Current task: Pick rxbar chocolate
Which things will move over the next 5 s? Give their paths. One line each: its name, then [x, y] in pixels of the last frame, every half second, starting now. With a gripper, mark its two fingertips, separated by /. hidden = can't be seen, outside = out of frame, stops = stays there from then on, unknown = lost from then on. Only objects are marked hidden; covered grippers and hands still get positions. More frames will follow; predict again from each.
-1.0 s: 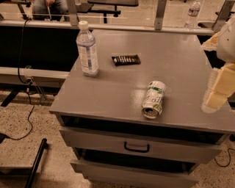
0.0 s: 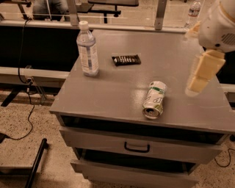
robot gripper: [191, 94]/[186, 36] [169, 82]/[166, 32] [149, 71]/[148, 29] [135, 66]/[139, 32] [126, 67]/[130, 35] [120, 70]/[123, 40] [119, 74]/[119, 44] [118, 72]/[117, 53] [117, 71]/[114, 62] [119, 65]/[117, 61] [122, 63]/[119, 59]

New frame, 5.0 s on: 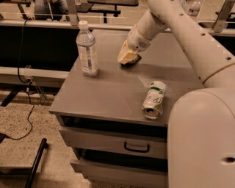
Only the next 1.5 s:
black rxbar chocolate bar: [130, 60] [131, 54] [132, 45] [133, 40]
robot gripper: [122, 63]/[119, 59] [122, 55]/[120, 52] [123, 46]/[120, 43] [124, 40]/[121, 37]

